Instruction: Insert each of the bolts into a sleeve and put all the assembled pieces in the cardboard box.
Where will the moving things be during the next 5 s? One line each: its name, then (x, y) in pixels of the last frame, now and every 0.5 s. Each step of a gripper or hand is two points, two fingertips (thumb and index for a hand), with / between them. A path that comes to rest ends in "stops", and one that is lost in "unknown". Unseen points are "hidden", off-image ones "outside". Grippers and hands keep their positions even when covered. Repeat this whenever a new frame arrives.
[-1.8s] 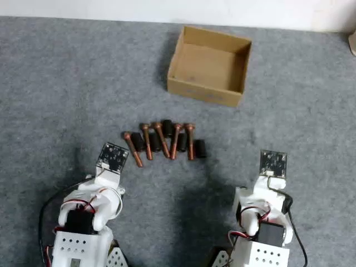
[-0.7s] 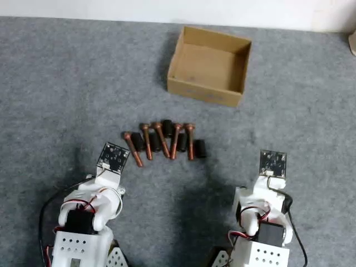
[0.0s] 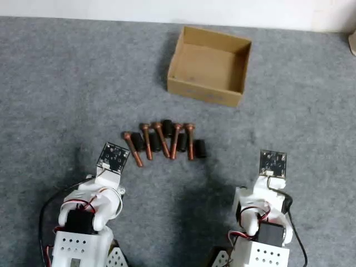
left gripper: (104, 191)/(109, 193) (104, 191)/(109, 193) (96, 190)/(101, 191) (91, 177)/(96, 179) (101, 157)/(106, 158) (114, 142)/(119, 142) (115, 142)/(124, 144) (115, 141)/(129, 144) stops
right gripper: (249, 194)/(254, 195) (249, 194)/(254, 195) (251, 194)/(256, 195) (262, 196)/(267, 198) (260, 191)/(265, 193) (240, 177)/(245, 177) (224, 165)/(230, 164) (212, 150)/(219, 149) (198, 144)/(208, 143) (185, 146)/(200, 144) (187, 147)/(204, 145)

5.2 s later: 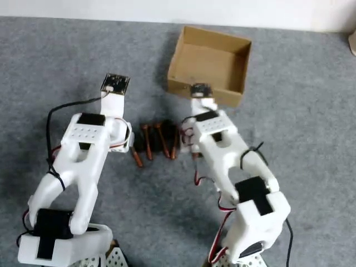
copper bolt: (194, 140) (204, 137) (211, 139) (212, 153) (213, 166) (213, 171) stops
right gripper: (190, 145)/(207, 144) (200, 141)/(215, 141) (209, 147)/(224, 145) (210, 158)/(226, 156) (212, 170)/(227, 167) (215, 176)/(228, 173) (217, 177)/(229, 175) (219, 178)/(230, 176) (220, 178)/(231, 177) (241, 176)/(251, 177) (241, 175)/(252, 176)

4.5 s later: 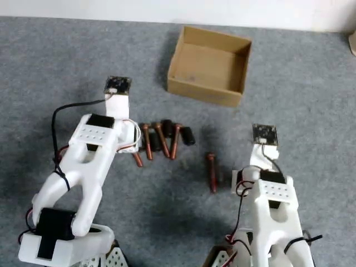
copper bolt: (132, 149) (132, 149) (132, 149) (131, 150) (132, 151) (133, 145) (131, 111) (136, 106) (142, 111) (149, 117) (156, 124)
black sleeve: hidden hidden hidden hidden hidden hidden (227, 149) (195, 144) (182, 147) (174, 149) (175, 150)
left gripper: (120, 146)/(134, 146) (118, 148)/(133, 145) (116, 150)/(132, 143) (118, 153)/(135, 145) (127, 149)/(135, 146) (129, 141)/(136, 140) (128, 110)/(136, 109) (135, 106)/(145, 104) (141, 111)/(152, 108) (148, 117)/(159, 114) (156, 126)/(166, 121)
right gripper: (241, 176)/(251, 177) (241, 175)/(252, 176) (241, 174)/(252, 175) (241, 174)/(252, 175) (242, 173)/(253, 174) (243, 170)/(253, 172) (222, 147)/(232, 146) (190, 144)/(201, 142) (176, 148)/(187, 144) (168, 151)/(179, 146) (169, 151)/(180, 147)

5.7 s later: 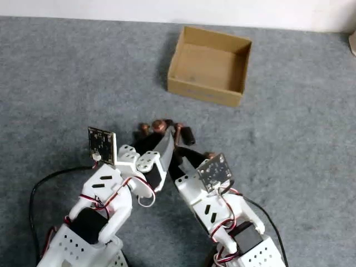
copper bolt: (161, 132) (160, 135) (162, 140) (174, 150) (177, 154) (177, 154) (182, 152) (197, 138) (216, 89) (227, 57) (229, 76)
black sleeve: (175, 151) (175, 151) (175, 152) (178, 158) (178, 158) (177, 157) (183, 155) (198, 141) (216, 92) (227, 60) (229, 79)
left gripper: (161, 133)/(170, 128) (160, 137)/(170, 132) (163, 141)/(174, 135) (174, 151)/(188, 148) (175, 154)/(196, 153) (162, 151)/(190, 157) (126, 131)/(144, 131) (112, 137)/(122, 149) (111, 142)/(124, 147) (111, 146)/(126, 146) (111, 146)/(126, 146)
right gripper: (169, 152)/(180, 148) (169, 153)/(180, 149) (169, 154)/(180, 149) (173, 160)/(184, 156) (173, 160)/(184, 155) (173, 159)/(184, 154) (178, 156)/(189, 151) (193, 141)/(204, 137) (212, 92)/(222, 90) (223, 60)/(233, 58) (223, 66)/(236, 64)
hand on the right: outside outside outside outside outside outside outside outside outside (270, 242)/(283, 239) (270, 237)/(282, 250)

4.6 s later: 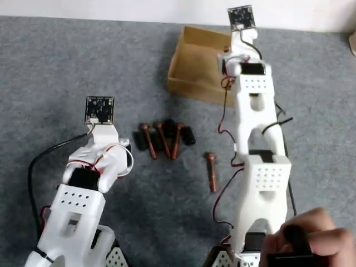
copper bolt: (227, 55) (229, 82) (233, 82) hidden hidden (233, 82) stops
copper bolt: (212, 172) (212, 172) (212, 172) (212, 172) (212, 172) (212, 172) hidden hidden (201, 175) (205, 174) (206, 174)
black sleeve: (227, 58) (230, 85) (234, 85) hidden hidden (234, 85) stops
left gripper: (111, 146)/(126, 146) (111, 146)/(126, 146) (111, 145)/(126, 146) (111, 145)/(126, 145) (111, 145)/(126, 145) (111, 145)/(126, 145) (111, 145)/(126, 145) (113, 145)/(127, 146) (116, 143)/(130, 144) (122, 140)/(135, 141) (129, 140)/(145, 140)
right gripper: (223, 58)/(233, 57) (222, 68)/(237, 66) (225, 78)/(239, 76) (221, 86)/(236, 84) (218, 115)/(234, 113) (213, 156)/(229, 154) (203, 168)/(219, 165) (197, 176)/(209, 172) (199, 174)/(206, 172) (203, 173)/(210, 170) (203, 174)/(210, 171)
hand on the right: (269, 239)/(283, 236) (270, 237)/(282, 253) outside outside outside outside outside outside outside outside outside

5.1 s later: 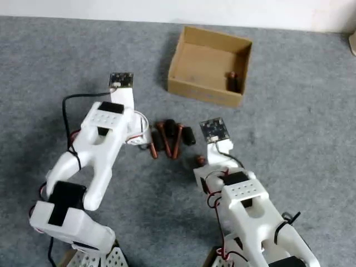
copper bolt: (206, 174) (198, 179) (180, 188) (175, 188) stops
copper bolt: (177, 141) (177, 141) (177, 141) (177, 141) hidden (180, 137) (182, 137) (186, 135) (191, 134) stops
left gripper: (128, 140)/(146, 139) (137, 142)/(150, 143) (131, 138)/(144, 137) (125, 136)/(140, 134) (123, 136)/(139, 134) (123, 136)/(139, 134) (123, 136)/(139, 134) (123, 136)/(139, 134) (123, 136)/(139, 134) (122, 138)/(138, 136) (122, 140)/(138, 137)
right gripper: (203, 174)/(210, 171) (194, 179)/(201, 175) (176, 187)/(183, 182) (178, 166)/(190, 160) (174, 152)/(188, 146) (178, 142)/(192, 137) (181, 137)/(196, 133) (182, 135)/(199, 131) (188, 134)/(205, 130) (194, 134)/(209, 132) (200, 141)/(212, 139)

